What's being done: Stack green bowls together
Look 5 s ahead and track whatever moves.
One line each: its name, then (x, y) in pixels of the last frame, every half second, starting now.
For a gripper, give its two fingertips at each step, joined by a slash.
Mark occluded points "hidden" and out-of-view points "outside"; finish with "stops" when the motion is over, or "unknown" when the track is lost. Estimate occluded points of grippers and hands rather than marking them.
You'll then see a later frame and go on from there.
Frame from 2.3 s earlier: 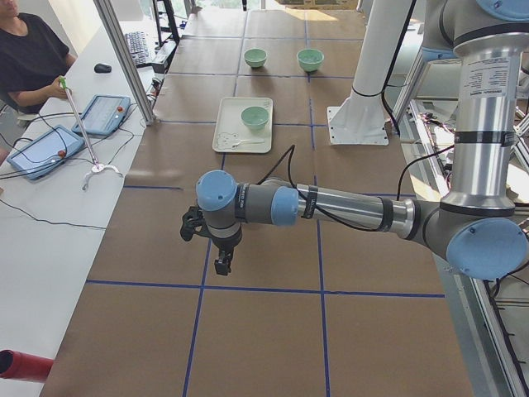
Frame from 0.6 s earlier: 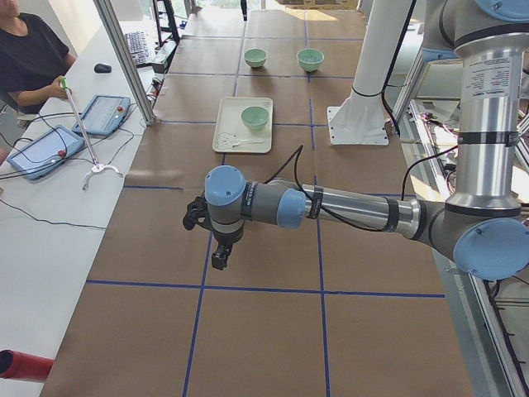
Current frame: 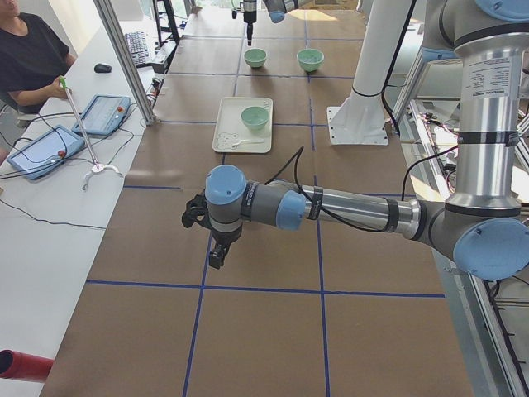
green bowl: (255, 58) (256, 58) (256, 57) (257, 57) (255, 77) (254, 95) (255, 107) (255, 110) stops
robot's left gripper: (220, 263)/(234, 237) (219, 263)/(233, 237) (219, 263)/(233, 237) (219, 263)/(233, 237) (219, 262)/(233, 236) (218, 257)/(232, 231) (225, 235)/(233, 211) (232, 227)/(238, 203) (236, 217)/(240, 195) (240, 213)/(243, 191) (242, 216)/(244, 196)
robot's right gripper: (249, 46)/(249, 40) (253, 53)/(254, 47) (255, 56)/(256, 52) (256, 53)/(256, 53) (254, 67)/(254, 67) (258, 95)/(258, 94) (257, 103)/(258, 102) (258, 106)/(258, 106) (258, 107)/(259, 107) (251, 101)/(256, 96) (240, 69)/(248, 65)

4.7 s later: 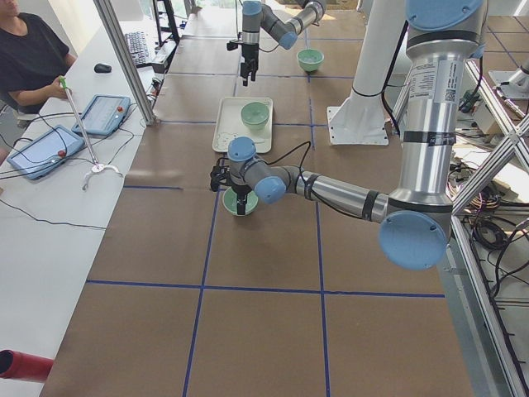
green bowl: (240, 202) (240, 202) (239, 201) (239, 193) (241, 163) (244, 134) (246, 106) (250, 108) (253, 110) stops
robot's left gripper: (242, 213)/(244, 192) (242, 219)/(243, 199) (239, 224)/(240, 208) (239, 206)/(239, 205) (234, 147)/(234, 146) (244, 119)/(244, 118) (250, 118)/(250, 117) (255, 120)/(254, 119) (256, 122)/(255, 120) (254, 124)/(253, 111) (230, 152)/(235, 135)
robot's right gripper: (245, 89)/(252, 84) (240, 66)/(248, 62) (240, 64)/(248, 61) (239, 62)/(247, 59) (240, 57)/(246, 53) (242, 53)/(246, 48) (243, 53)/(247, 47) (242, 53)/(247, 47) (243, 53)/(247, 47) (242, 51)/(246, 46) (240, 37)/(243, 31)

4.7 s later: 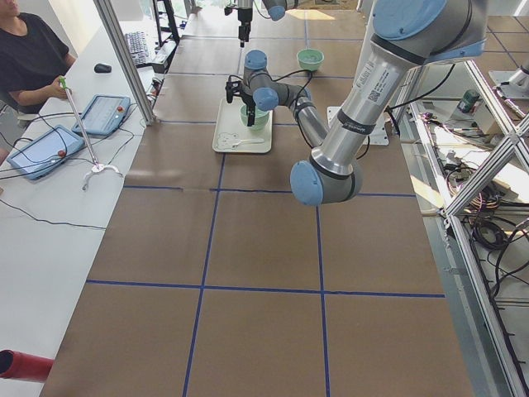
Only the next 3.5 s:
robot's left gripper: (248, 127)/(247, 111) (219, 170)/(227, 153) (191, 234)/(208, 214) (200, 269)/(214, 243) (212, 274)/(224, 246) (207, 275)/(221, 248) (210, 278)/(223, 251) (213, 279)/(226, 251)
robot's right gripper: (241, 47)/(246, 42) (240, 32)/(241, 25) (242, 17)/(241, 10) (240, 9)/(240, 2) stops

